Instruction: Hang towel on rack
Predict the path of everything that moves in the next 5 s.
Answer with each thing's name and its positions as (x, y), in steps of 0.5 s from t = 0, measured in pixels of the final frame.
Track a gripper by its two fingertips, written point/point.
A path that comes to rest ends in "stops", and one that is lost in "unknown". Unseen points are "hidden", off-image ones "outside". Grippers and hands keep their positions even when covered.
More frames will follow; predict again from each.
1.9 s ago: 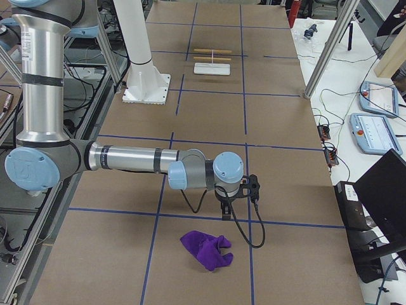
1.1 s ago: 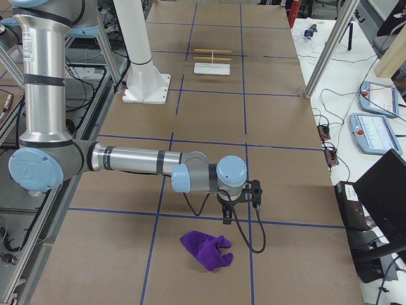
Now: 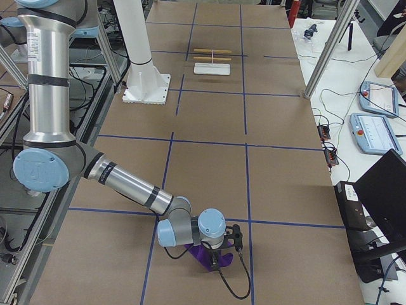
purple towel: (207, 250) (208, 252) (216, 243) (237, 213) (259, 183) (253, 135) (242, 84) (234, 49) (232, 42) stops
robot's left gripper: outside outside outside outside outside outside (249, 6)/(249, 9) (241, 26)/(246, 26) (230, 39)/(239, 37) (228, 41)/(239, 39) (227, 44)/(237, 42)
robot's right gripper: (212, 241)/(214, 264) (208, 242)/(210, 264) (207, 249)/(208, 257) (218, 234)/(219, 236) (252, 187)/(253, 189) (267, 113)/(268, 114) (241, 70)/(242, 71) (234, 45)/(234, 47) (231, 41)/(232, 42) stops

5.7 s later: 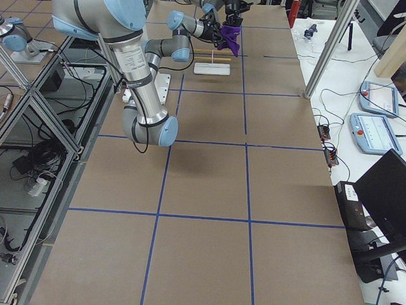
purple towel: (229, 40) (229, 46) (230, 53) (227, 52) (220, 55) (218, 57) (214, 61) (209, 59) (211, 54) stops
robot's left gripper: (231, 41)/(232, 41) (231, 36)/(231, 36) (234, 34)/(234, 34) (235, 35)/(235, 35) (227, 37)/(228, 36) (226, 42)/(227, 42) (219, 50)/(219, 50) (213, 42)/(213, 42) (214, 37)/(214, 37) (217, 32)/(217, 32) (217, 32)/(218, 33)
robot's right gripper: (227, 38)/(228, 41) (220, 47)/(223, 58) (216, 69)/(218, 80) (218, 96)/(223, 106) (224, 89)/(227, 102) (226, 89)/(229, 104) (224, 95)/(226, 110) (221, 103)/(224, 118) (224, 116)/(229, 132) (225, 125)/(230, 141) (225, 126)/(230, 142)

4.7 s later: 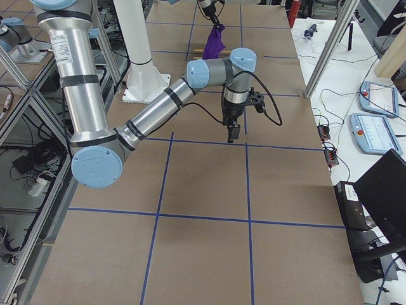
purple towel: (213, 47) (212, 54) (212, 59) stops
robot's left gripper: (218, 32)/(218, 32) (217, 31)/(219, 35) (217, 27)/(218, 35) (230, 11)/(229, 20) outside/(233, 3) outside stops
robot's right gripper: (225, 126)/(230, 142) (225, 127)/(230, 143) (227, 141)/(231, 158) (226, 167)/(230, 188) (226, 169)/(230, 190) (223, 179)/(225, 200) (223, 187)/(226, 209) (226, 192)/(228, 215) (230, 191)/(232, 214) stops

